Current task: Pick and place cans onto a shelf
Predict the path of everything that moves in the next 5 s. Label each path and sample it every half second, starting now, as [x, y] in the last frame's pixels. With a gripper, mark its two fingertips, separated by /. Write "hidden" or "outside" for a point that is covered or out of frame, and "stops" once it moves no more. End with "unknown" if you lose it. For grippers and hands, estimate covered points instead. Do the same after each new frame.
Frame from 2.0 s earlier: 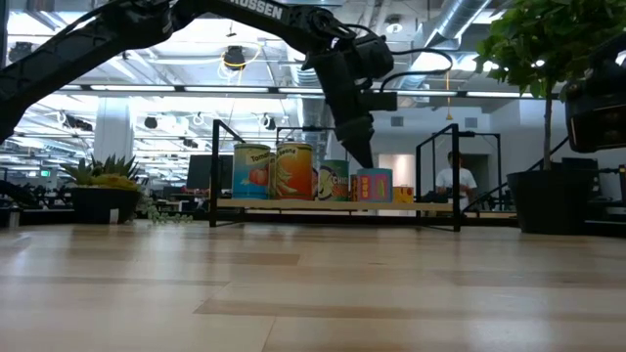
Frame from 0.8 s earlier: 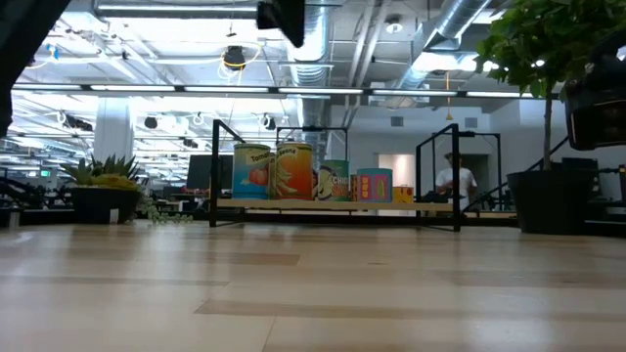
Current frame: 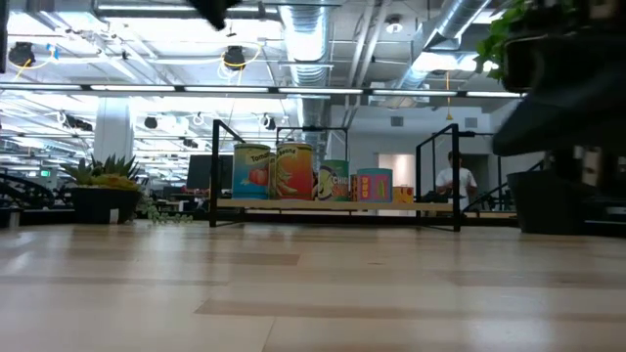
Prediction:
robot's left gripper: [220, 28]/[219, 26] [191, 92]/[189, 90] [231, 70]/[230, 68] [248, 61]/[248, 59] [313, 31]/[314, 29] [293, 53]/[293, 51] [258, 101]/[258, 99] [243, 116]/[243, 115] stops
robot's right gripper: [490, 142]/[492, 150] [426, 127]/[428, 134] [388, 140]/[391, 146] [383, 31]/[383, 40] [383, 3]/[383, 12] outside outside outside [312, 62]/[314, 63] [363, 110]/[365, 110] [356, 144]/[357, 144]

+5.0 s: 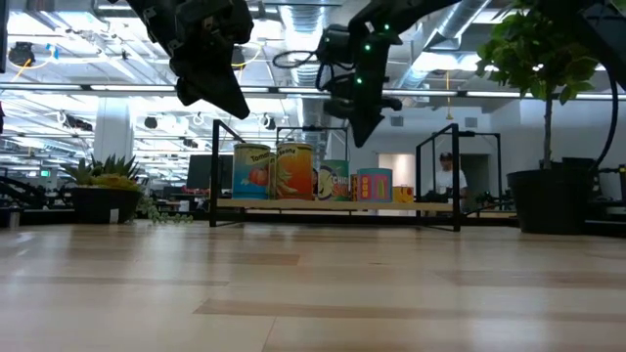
robot's right gripper: [356, 144]/[357, 144] [372, 155]/[374, 154] [386, 169]/[388, 168] [372, 168]/[373, 167] [353, 164]/[355, 164] [344, 162]/[345, 162] [365, 166]/[366, 166] [371, 169]/[372, 169] [386, 173]/[388, 173] [379, 173]/[380, 173] [377, 171]/[379, 170]

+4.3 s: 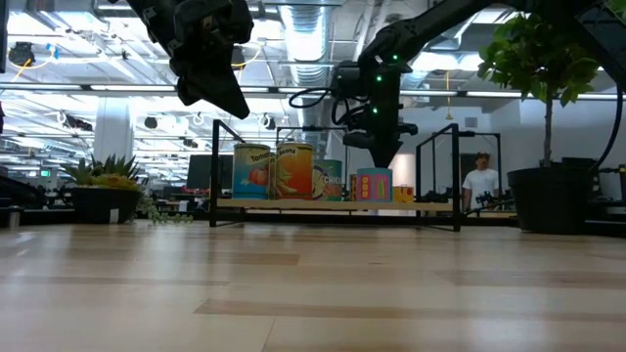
robot's left gripper: [245, 117]/[246, 116] [245, 117]/[245, 116] [245, 117]/[245, 116] [245, 117]/[246, 116] [246, 116]/[246, 115] [305, 47]/[305, 46] [287, 75]/[287, 73] [271, 93]/[271, 92] [270, 96]/[270, 95] stops
robot's right gripper: [379, 173]/[380, 172] [375, 173]/[377, 173] [375, 141]/[376, 140] [363, 46]/[365, 47] outside outside [448, 147]/[452, 147] [385, 195]/[388, 194] [437, 195]/[440, 195] [402, 168]/[403, 167] [422, 134]/[422, 133]

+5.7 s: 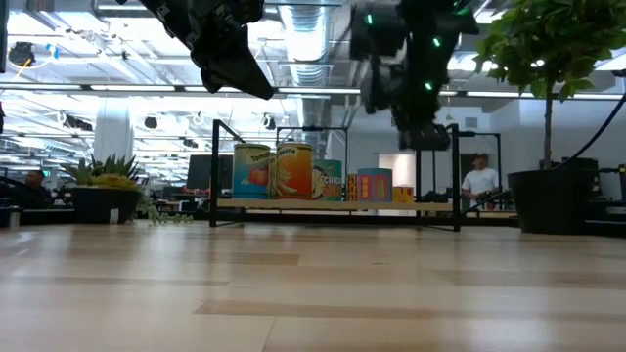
robot's right gripper: [401, 145]/[401, 144] [408, 149]/[408, 149] [397, 164]/[397, 164] [399, 172]/[399, 172] [403, 181]/[403, 180] [402, 193]/[402, 193] [406, 186]/[406, 186] [402, 171]/[402, 171] [397, 169]/[397, 168] [406, 179]/[406, 179] [397, 164]/[397, 163]

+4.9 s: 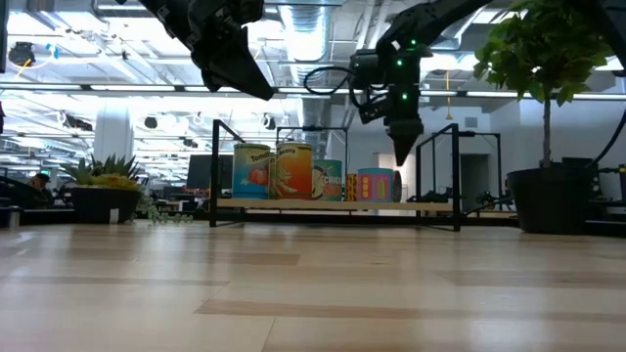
short yellow-orange can: [389, 187] [389, 187] [389, 187] [394, 187] [397, 187] [397, 187] [397, 187] [397, 187] [397, 187] [403, 187] [413, 187]
robot's right gripper: [399, 164]/[399, 164] [398, 158]/[397, 158] [388, 163]/[387, 163] [414, 167]/[413, 167] [397, 154]/[396, 153] [391, 156]/[390, 156] [401, 164]/[400, 164] [395, 163]/[394, 162] [399, 165]/[399, 165] [399, 166]/[399, 165] [393, 172]/[393, 172]

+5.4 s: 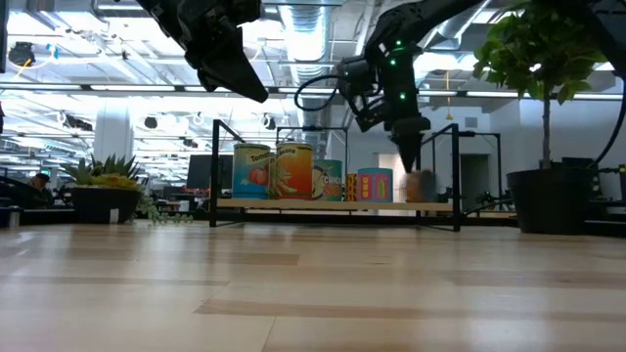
short yellow-orange can: [421, 187] [483, 207] [497, 212] [497, 212] [492, 212] stops
robot's right gripper: [410, 172]/[410, 172] [397, 159]/[397, 159] [413, 62]/[413, 62] outside [534, 163]/[535, 162] [496, 169]/[496, 163] [486, 184]/[487, 168] [527, 206]/[526, 178] [501, 211]/[503, 185] [492, 209]/[492, 202] [507, 200]/[507, 199]

